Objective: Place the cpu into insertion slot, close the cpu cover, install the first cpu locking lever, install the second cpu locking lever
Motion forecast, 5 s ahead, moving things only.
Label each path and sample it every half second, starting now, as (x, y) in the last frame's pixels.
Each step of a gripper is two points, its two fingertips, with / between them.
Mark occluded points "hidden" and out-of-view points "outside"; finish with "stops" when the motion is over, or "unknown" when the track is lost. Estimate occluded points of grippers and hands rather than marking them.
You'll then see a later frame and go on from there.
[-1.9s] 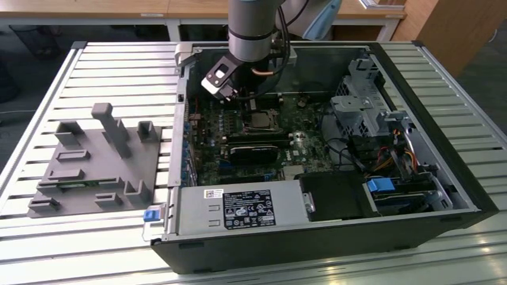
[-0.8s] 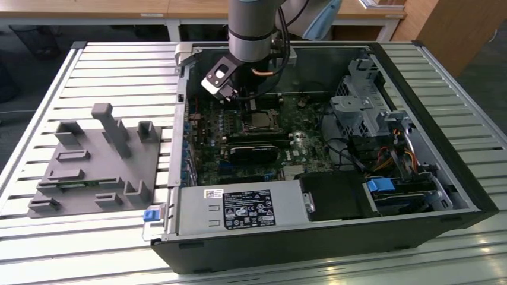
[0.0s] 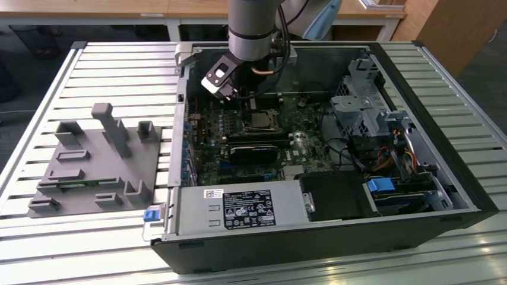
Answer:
gripper: (248, 120)/(247, 120) (248, 120)/(248, 119) (249, 119)/(249, 119) (251, 119)/(251, 119) (253, 119)/(252, 119) (253, 119)/(253, 119) (253, 119)/(253, 119) (253, 118)/(253, 118) (254, 115)/(254, 114) (254, 109)/(254, 108) (255, 104)/(255, 103)

